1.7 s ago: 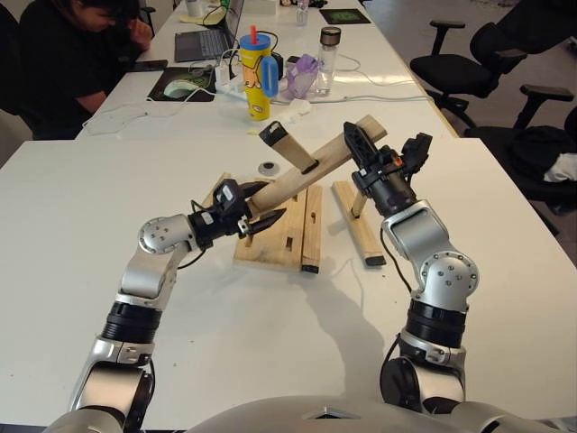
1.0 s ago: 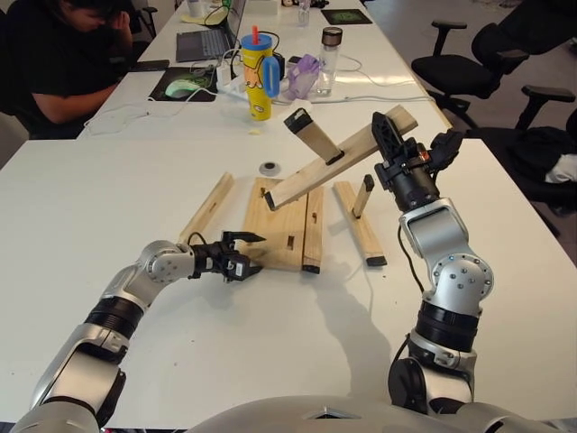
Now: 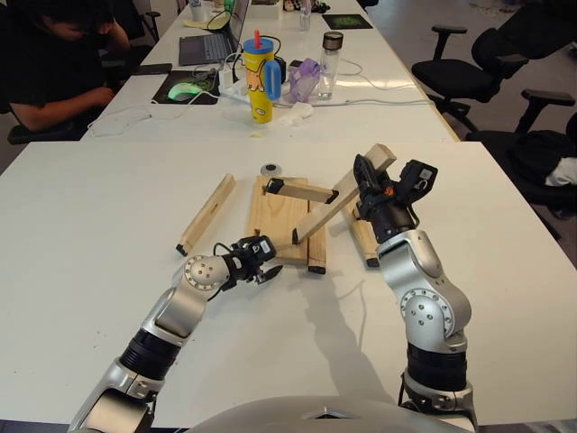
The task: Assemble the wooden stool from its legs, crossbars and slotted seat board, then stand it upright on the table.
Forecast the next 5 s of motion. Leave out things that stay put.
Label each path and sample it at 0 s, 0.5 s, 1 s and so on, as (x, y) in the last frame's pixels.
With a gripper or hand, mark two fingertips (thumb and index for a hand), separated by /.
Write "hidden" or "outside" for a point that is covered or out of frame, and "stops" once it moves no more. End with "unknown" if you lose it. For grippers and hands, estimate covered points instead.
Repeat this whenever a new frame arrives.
wooden leg with crossbar: (335, 193) (326, 202) (319, 204) (313, 205) (302, 201) (295, 194) (303, 194) (312, 194) stops
slotted wooden seat board: (279, 218) (282, 225) (282, 225) (281, 223) (274, 219) (266, 215) (272, 216) (272, 221) stops
slotted wooden leg: (316, 228) (319, 232) (320, 233) (320, 233) (318, 233) (317, 233) (322, 233) (327, 222) (350, 156) (377, 67) (286, 151)
left gripper: (270, 242)/(283, 266) (273, 246)/(287, 271) (274, 246)/(290, 269) (274, 245)/(294, 264) (268, 242)/(291, 257) (262, 238)/(285, 252) (270, 241)/(291, 257) (275, 245)/(295, 264) (261, 250)/(274, 280) (252, 255)/(261, 287) (256, 161)/(256, 176)
right gripper: (358, 154)/(371, 161) (349, 164)/(367, 169) (335, 173)/(357, 176) (321, 182)/(346, 183) (322, 205)/(347, 204) (331, 237)/(353, 234) (318, 245)/(342, 243) (323, 240)/(341, 236) (342, 182)/(365, 183) (370, 114)/(398, 117) (321, 224)/(337, 209)
hand on the left: (110, 89)/(114, 94) (113, 104)/(118, 108) (114, 107)/(119, 110) (115, 107)/(119, 110) (115, 106)/(120, 109) outside outside outside outside outside outside
hand on the right: (102, 28)/(103, 22) (101, 38)/(102, 31) (124, 48)/(128, 43) (153, 59)/(161, 57) (168, 66)/(177, 66) (168, 67)/(177, 67) (174, 67)/(183, 67) (168, 64)/(177, 64) (165, 51)/(174, 51) stops

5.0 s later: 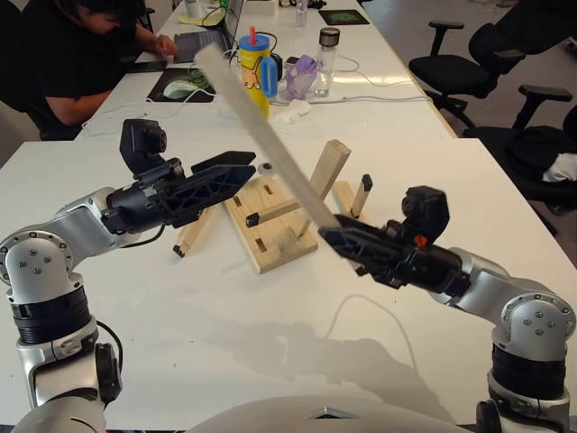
wooden leg with crossbar: (313, 192) (313, 192) (313, 192) (313, 192) (314, 191) (315, 190) (320, 193) (327, 199) stops
slotted wooden seat board: (270, 222) (270, 222) (270, 222) (270, 222) (271, 221) (272, 220) (275, 222) (284, 226) (286, 225) (286, 225) (288, 220)
slotted wooden leg: (279, 157) (261, 195) (247, 214) (234, 231) (229, 224) (224, 214) (239, 213) (255, 216) (258, 214) (259, 213) (258, 208)
left gripper: (256, 154)/(256, 169) (259, 154)/(255, 166) (246, 178)/(245, 187) (229, 206)/(232, 212) (225, 203)/(230, 214) (222, 197)/(229, 213) (241, 197)/(249, 217) (261, 200)/(271, 219) (266, 198)/(276, 217) stops
right gripper: (318, 231)/(333, 215) (307, 260)/(319, 237) (302, 272)/(313, 250) (297, 283)/(307, 261) (288, 279)/(299, 254) (279, 272)/(291, 243) (278, 271)/(290, 241) (282, 275)/(295, 246) (271, 233)/(286, 214) (278, 198)/(283, 190) (285, 201)/(291, 198)
hand on the right: (167, 51)/(177, 51) (168, 51)/(177, 51) (168, 51)/(178, 51) (169, 51)/(178, 51) (169, 52)/(179, 52) (169, 52)/(179, 52) (173, 55)/(183, 55) (182, 67)/(191, 67) stops

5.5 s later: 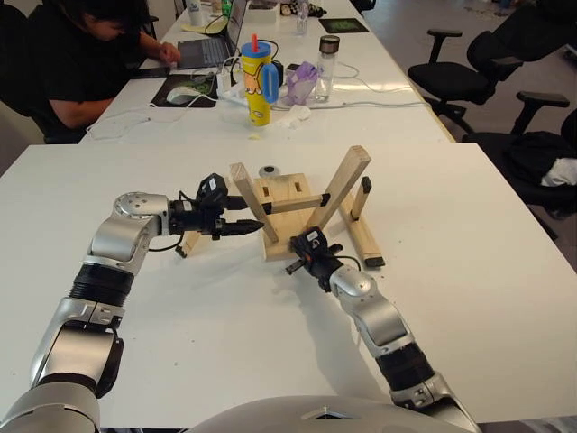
wooden leg with crossbar: (329, 193) (329, 193) (323, 196) (318, 193) (309, 190) (308, 188) (301, 195) (276, 210) (241, 226) (232, 225) (234, 224)
slotted wooden seat board: (288, 215) (288, 215) (284, 217) (281, 215) (275, 212) (279, 209) (275, 213) (267, 223) (259, 235) (256, 234) (259, 231)
slotted wooden leg: (254, 202) (254, 202) (249, 205) (242, 203) (233, 199) (233, 197) (226, 196) (211, 194) (192, 192) (188, 185) (193, 183)
left gripper: (253, 202)/(264, 225) (117, 0)/(153, 5) (245, 103)/(279, 117) (182, 109)/(211, 111) (208, 194)/(218, 195) (208, 184)/(217, 186) (193, 187)/(202, 189) (195, 215)/(203, 220) (215, 252)/(221, 262) (210, 251)/(214, 259) (234, 279)/(239, 287)
right gripper: (290, 240)/(296, 235) (289, 239)/(295, 235) (285, 243)/(290, 238) (275, 239)/(281, 235) (280, 222)/(286, 217) (311, 187)/(317, 181) (324, 193)/(329, 190) (298, 211)/(303, 208) (256, 218)/(260, 213) (296, 216)/(301, 212) (308, 218)/(311, 212)

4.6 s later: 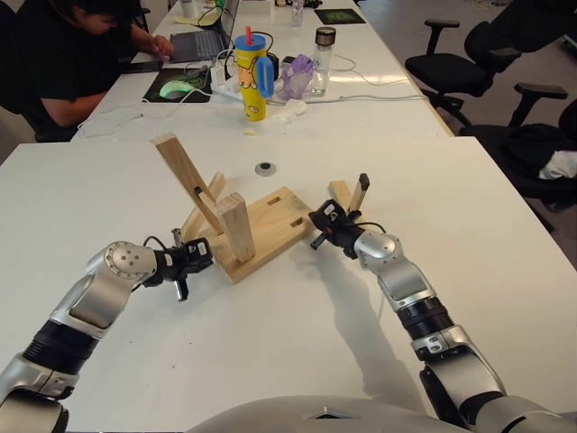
wooden leg with crossbar: (231, 224) (234, 224) (226, 184) (248, 160) (258, 156) stops
slotted wooden seat board: (255, 233) (261, 231) (282, 233) (286, 232) (289, 229) stops
slotted wooden leg: (188, 184) (194, 183) (268, 151) (308, 149) (319, 149) stops
wooden leg with crossbar: (360, 217) (360, 217) (360, 217) (360, 217) (360, 217) (365, 206) (378, 178) (381, 145) (347, 116) (325, 158) (313, 174)
left gripper: (207, 249)/(212, 256) (241, 286)/(245, 295) (250, 238)/(254, 244) (246, 209)/(251, 215) (241, 197)/(252, 206) (244, 190)/(262, 203) (256, 190)/(274, 204) (265, 178)/(282, 191) (268, 131)/(279, 133) (281, 131)/(290, 133) (274, 136)/(283, 138)
right gripper: (308, 216)/(313, 211) (307, 218)/(311, 212) (298, 253)/(301, 246) (276, 235)/(281, 230) (323, 209)/(335, 206) (367, 213)/(389, 211) (371, 199)/(394, 198) (368, 184)/(392, 183) (344, 180)/(363, 173) (338, 217)/(353, 206) (336, 238)/(349, 222)

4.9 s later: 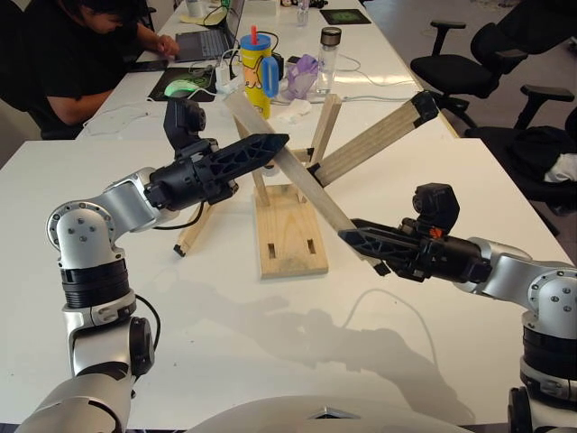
wooden leg with crossbar: (258, 156) (258, 156) (258, 156) (257, 154) (256, 150) (255, 148) (258, 151) (254, 151) (245, 150) stops
slotted wooden seat board: (289, 229) (289, 229) (289, 229) (289, 227) (289, 222) (288, 220) (290, 222) (288, 221) (272, 222) stops
slotted wooden leg: (319, 149) (319, 149) (319, 149) (318, 147) (314, 143) (313, 141) (315, 144) (311, 144) stops
wooden leg with crossbar: (321, 175) (283, 172) (245, 169) (240, 184) (253, 194) (263, 205) (271, 210) (268, 212) (240, 212) stops
left gripper: (280, 135)/(289, 137) (249, 138)/(258, 144) (218, 141)/(227, 151) (219, 160)/(229, 174) (236, 171)/(245, 188) (249, 184)/(256, 206) (261, 190)/(267, 212) (234, 204)/(248, 229) (187, 223)/(209, 239) (182, 230)/(208, 243) (187, 234)/(203, 241)
right gripper: (338, 234)/(352, 219) (326, 255)/(337, 235) (314, 277)/(322, 250) (302, 283)/(307, 253) (299, 276)/(307, 249) (293, 266)/(304, 241) (294, 265)/(304, 241) (290, 264)/(302, 240) (263, 266)/(277, 244) (268, 263)/(285, 244) (299, 252)/(318, 239)
hand on the left: outside outside outside outside outside outside outside outside outside (103, 60)/(110, 66) (98, 46)/(106, 53)

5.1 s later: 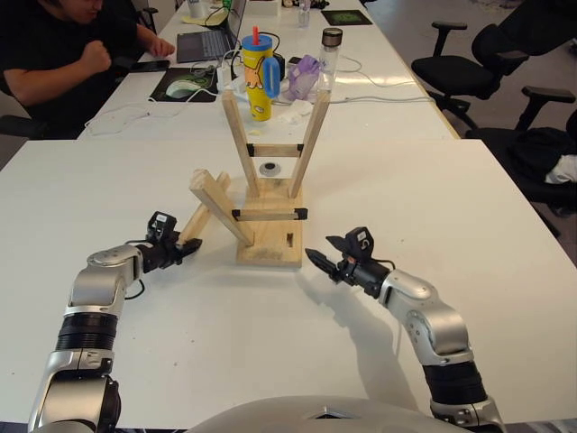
slotted wooden leg: (202, 213) (180, 135) (152, 60) (221, 37) (375, 77) (385, 123) (395, 169) (401, 190) (386, 201) (363, 196) (343, 184)
left gripper: (188, 235)/(202, 241) (166, 176)/(181, 177) (137, 97)/(157, 108) (184, 62)/(208, 95) (304, 168)/(315, 171) (302, 203)/(313, 207) (301, 238)/(310, 244) (305, 217)/(322, 225) (300, 229)/(316, 239) (288, 252)/(302, 267) (276, 262)/(292, 284)
right gripper: (306, 249)/(325, 237) (323, 230)/(344, 220) (340, 208)/(362, 201) (369, 167)/(407, 170) (403, 130)/(466, 142) (409, 119)/(476, 130) (414, 108)/(485, 117) (417, 113)/(477, 121) (396, 143)/(418, 151) (374, 156)/(370, 164) (362, 150)/(349, 155)
hand on the left: (97, 42)/(105, 50) (92, 82)/(98, 88) (88, 114)/(93, 118) outside (80, 112)/(84, 117) (57, 114)/(61, 121) (34, 117)/(39, 125) stops

